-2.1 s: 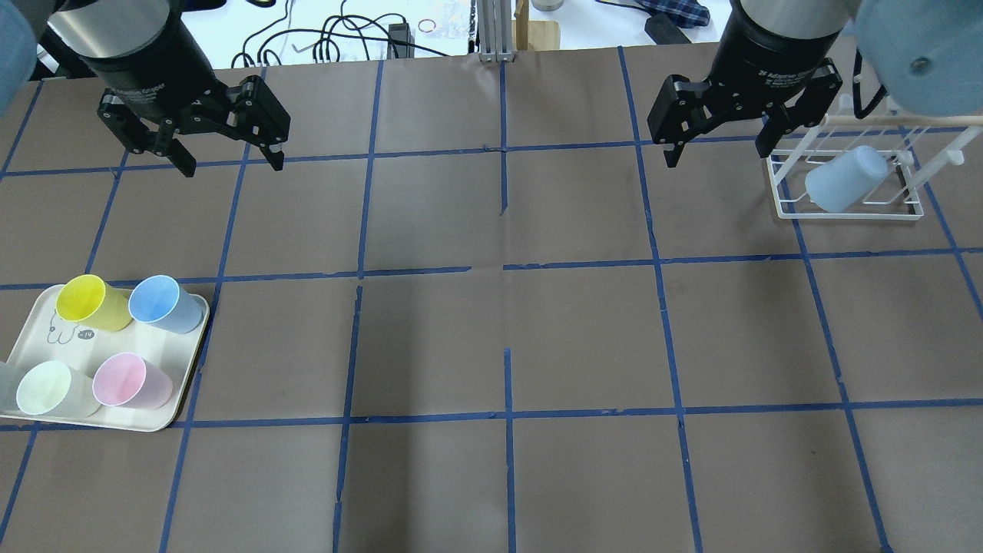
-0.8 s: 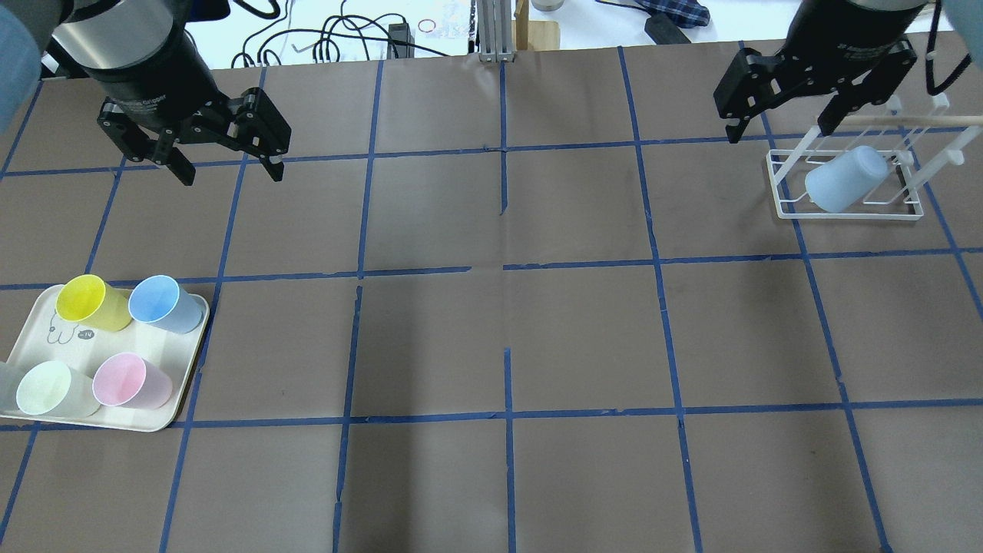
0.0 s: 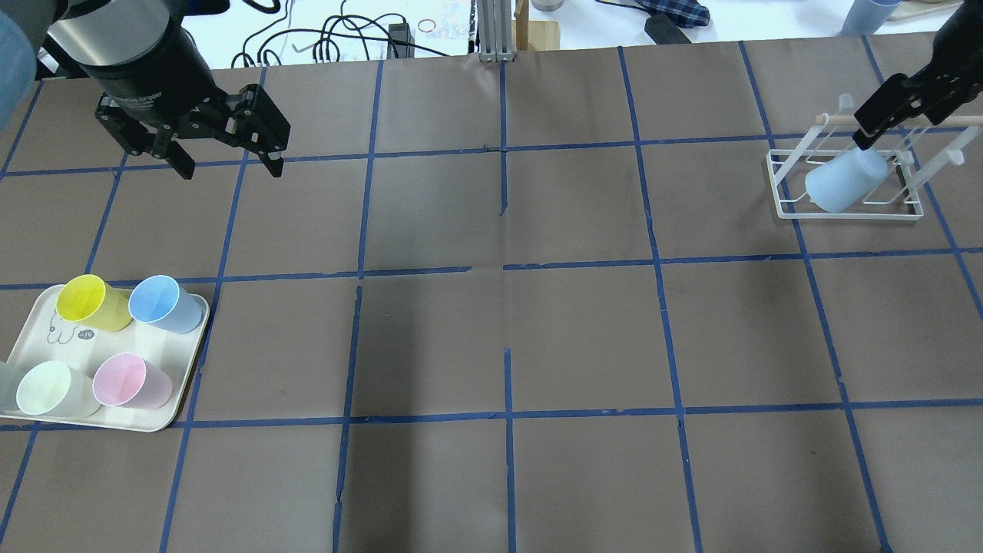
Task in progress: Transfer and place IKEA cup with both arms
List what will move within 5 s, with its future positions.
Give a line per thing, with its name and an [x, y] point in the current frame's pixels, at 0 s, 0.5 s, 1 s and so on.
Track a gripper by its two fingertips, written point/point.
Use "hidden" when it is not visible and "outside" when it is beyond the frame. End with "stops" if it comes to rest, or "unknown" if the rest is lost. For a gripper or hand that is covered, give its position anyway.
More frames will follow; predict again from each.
light blue cup: [846, 178] [846, 178] [846, 178] [846, 178] [846, 178] [848, 176] [852, 168] [872, 154] [865, 143] [773, 145] [682, 147]
robot's left gripper: [194, 172]/[276, 170] [196, 173]/[278, 171] [197, 173]/[279, 170] [198, 173]/[279, 170] [198, 176]/[280, 173] [198, 178]/[280, 175] [198, 177]/[279, 175] [198, 177]/[279, 175] [201, 177]/[282, 173] [193, 195]/[264, 178] [218, 200]/[267, 156]
robot's right gripper: [863, 142]/[930, 119] [858, 158]/[903, 125] [844, 170]/[882, 134] [849, 178]/[886, 146] [839, 181]/[875, 150] [837, 181]/[867, 155] [843, 173]/[870, 150] [864, 154]/[892, 130] [871, 146]/[901, 122] [780, 149]/[802, 137] [682, 127]/[692, 145]

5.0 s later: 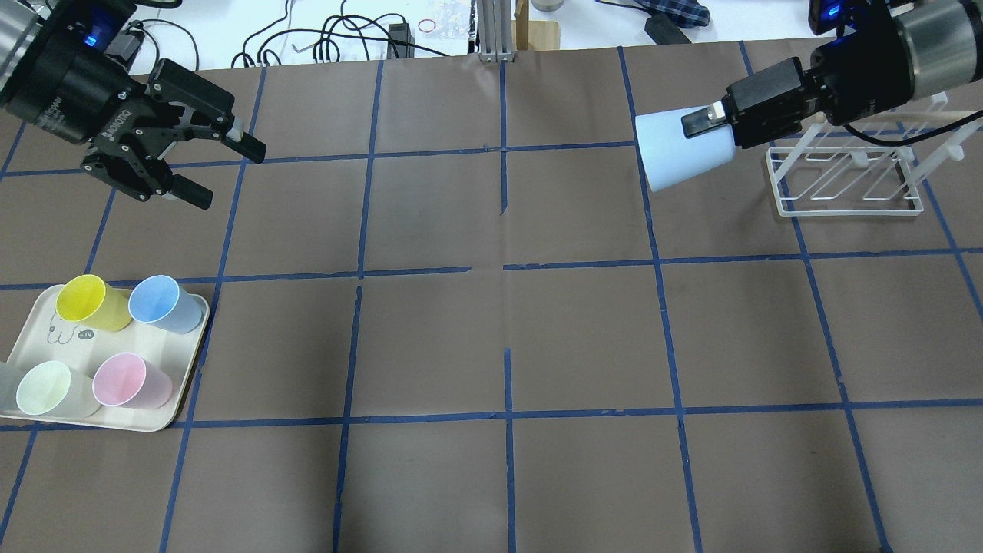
light blue cup: [683, 147] [642, 128] [574, 133] [549, 126] [524, 119] [515, 118] [508, 118] [508, 118] [508, 118] [504, 108] [479, 121]
robot's left gripper: [215, 201]/[265, 157] [305, 184]/[322, 102] [413, 186]/[411, 94] [444, 217]/[442, 130] [456, 208]/[447, 121] [467, 199]/[455, 111] [485, 192]/[473, 106] [493, 172]/[487, 124] [494, 150]/[493, 145] [490, 144]/[490, 139] [462, 161]/[462, 157]
robot's right gripper: [684, 129]/[693, 145] [647, 100]/[648, 141] [574, 104]/[577, 155] [538, 94]/[541, 147] [523, 87]/[527, 142] [513, 91]/[517, 146] [512, 89]/[516, 144] [511, 89]/[516, 143] [512, 89]/[516, 144] [521, 74]/[526, 150] [567, 43]/[565, 125]

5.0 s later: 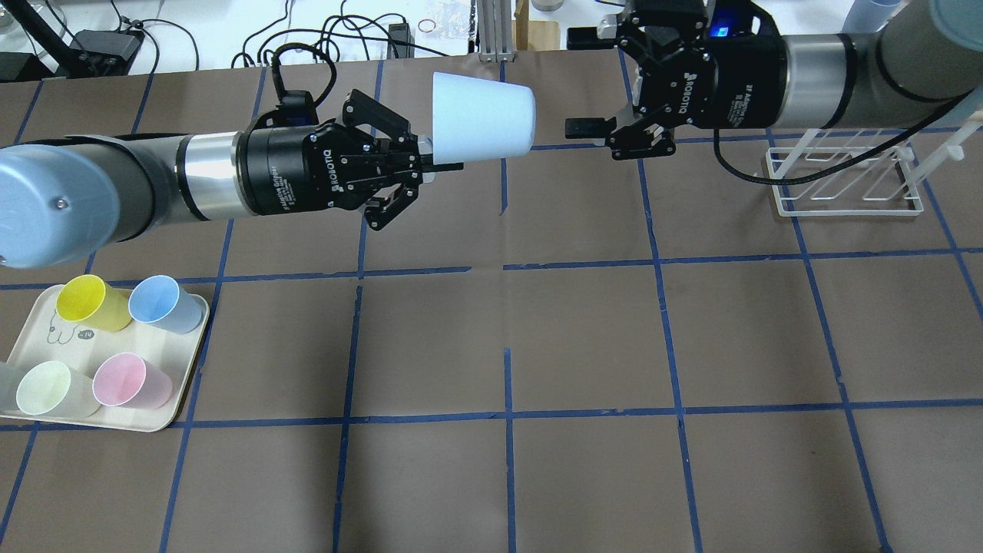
light blue cup: [482, 118] [376, 194] [251, 273] [62, 287] [10, 279] [14, 276] [26, 285] [27, 290] stops
robot's left gripper: [465, 160]/[465, 156] [362, 223]/[362, 219] [213, 283]/[215, 282] [26, 280]/[29, 280] outside outside [3, 273]/[4, 274] [6, 278]/[7, 279] [6, 279]/[7, 280] [2, 281]/[4, 282] outside
robot's right gripper: [565, 44]/[563, 126] [601, 61]/[600, 137] [608, 124]/[618, 185] [633, 185]/[661, 226] [661, 228]/[712, 253] [652, 238]/[723, 250] [685, 225]/[769, 233] [702, 189]/[789, 197] [691, 158]/[777, 163] [681, 161]/[765, 160] [683, 172]/[768, 170]

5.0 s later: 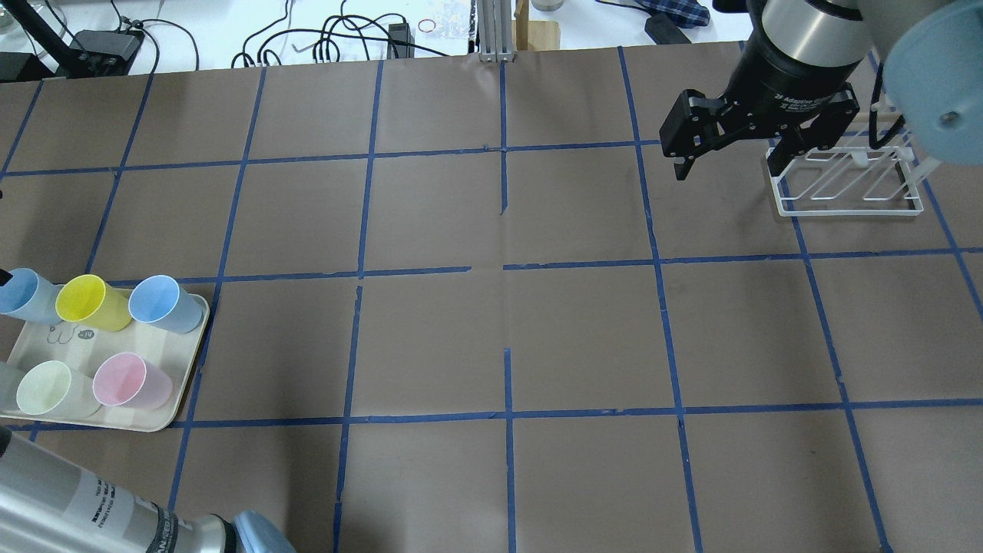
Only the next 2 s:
robot's left gripper: outside outside/[12, 220] [54, 165]/[113, 169] [171, 192]/[248, 191] [213, 201]/[296, 198]

